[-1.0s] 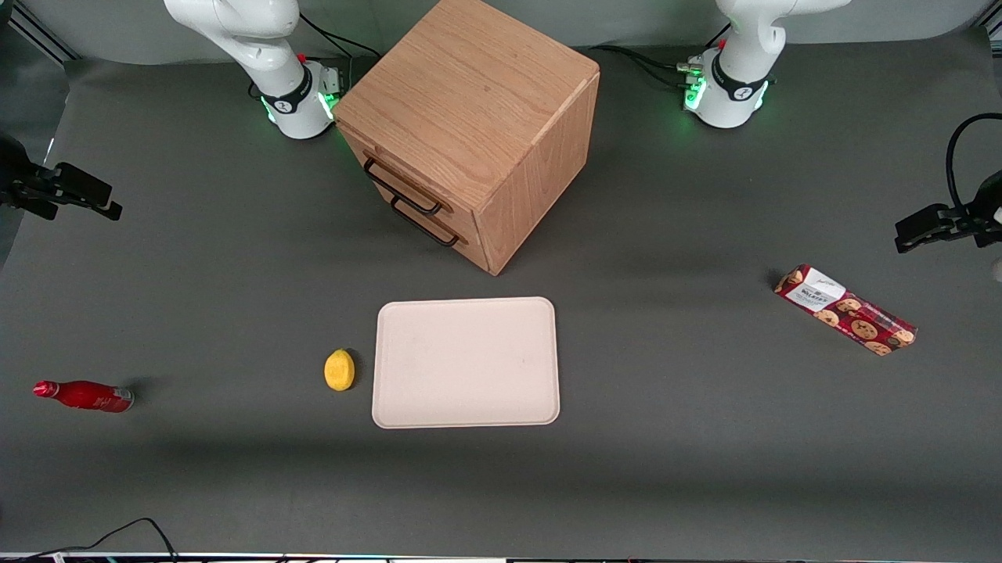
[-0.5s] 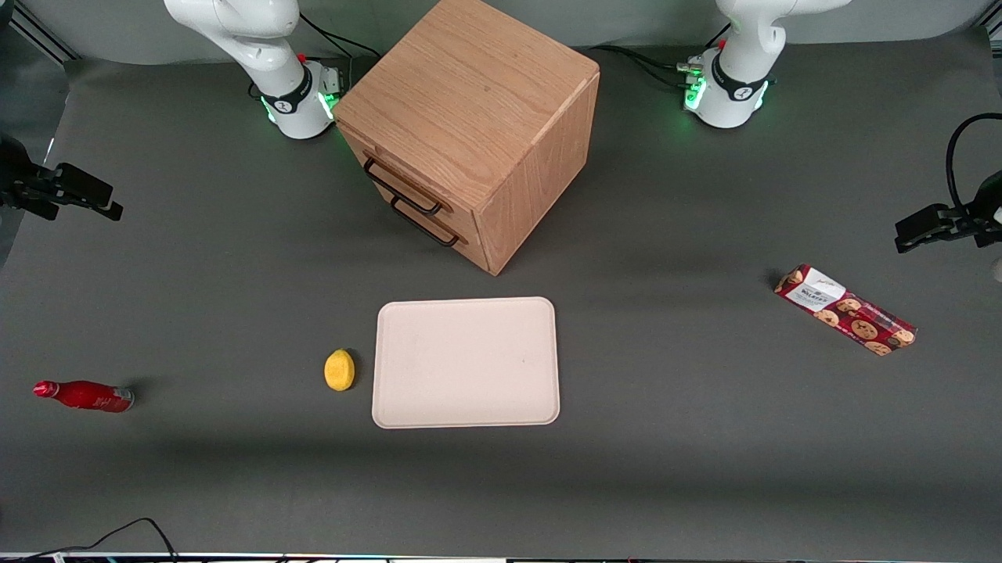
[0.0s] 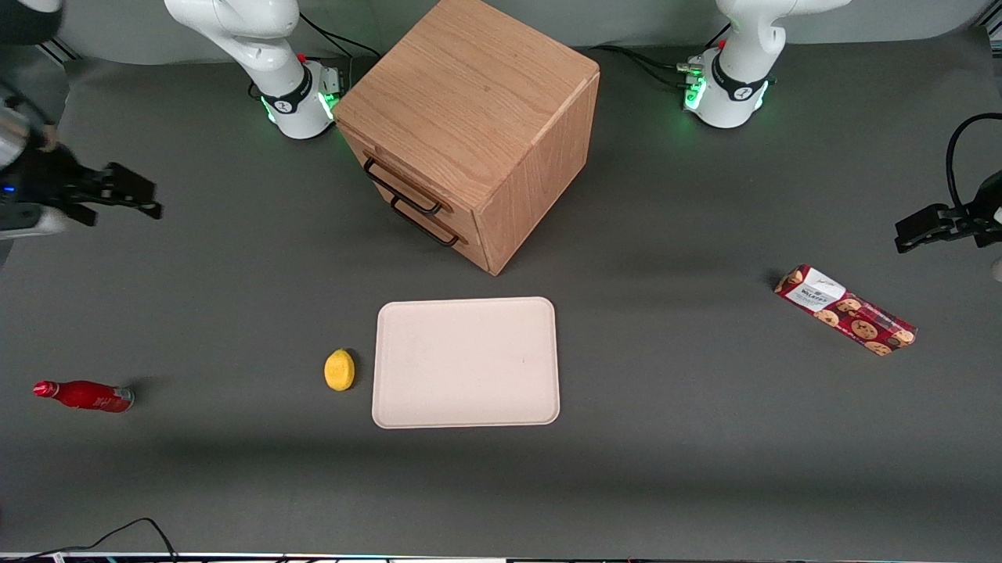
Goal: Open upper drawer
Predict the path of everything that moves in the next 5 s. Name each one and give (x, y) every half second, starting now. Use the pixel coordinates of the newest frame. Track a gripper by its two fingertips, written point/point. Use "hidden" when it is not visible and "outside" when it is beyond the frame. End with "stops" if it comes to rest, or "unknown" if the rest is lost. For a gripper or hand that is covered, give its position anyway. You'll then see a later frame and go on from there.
wooden upper drawer: (451, 136) (451, 136) (451, 136) (451, 136) (451, 136) (451, 136) (451, 137) (450, 138) (448, 140) (440, 149) (425, 167)
gripper: (103, 221)/(163, 214) (217, 229)/(271, 205) (301, 226)/(341, 190) (361, 224)/(395, 189) (369, 225)/(402, 190) (373, 226)/(405, 192) (376, 227)/(408, 192) (374, 232)/(406, 198) (371, 235)/(402, 201) (362, 244)/(394, 211) (342, 260)/(377, 228)

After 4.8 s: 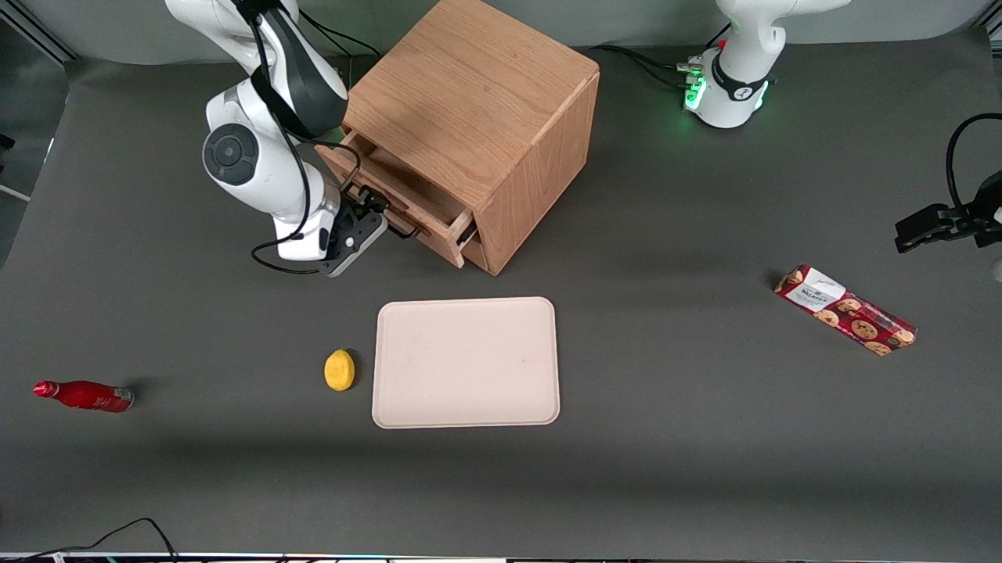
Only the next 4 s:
wooden upper drawer: (432, 158) (415, 178) (397, 198) (380, 218) (368, 231) stops
gripper: (351, 253)/(385, 220) (328, 270)/(364, 238) (307, 290)/(345, 260) (281, 310)/(320, 282) (264, 324)/(305, 296) (261, 328)/(303, 300) (231, 323)/(278, 293) (181, 309)/(236, 281) (115, 258)/(177, 252)

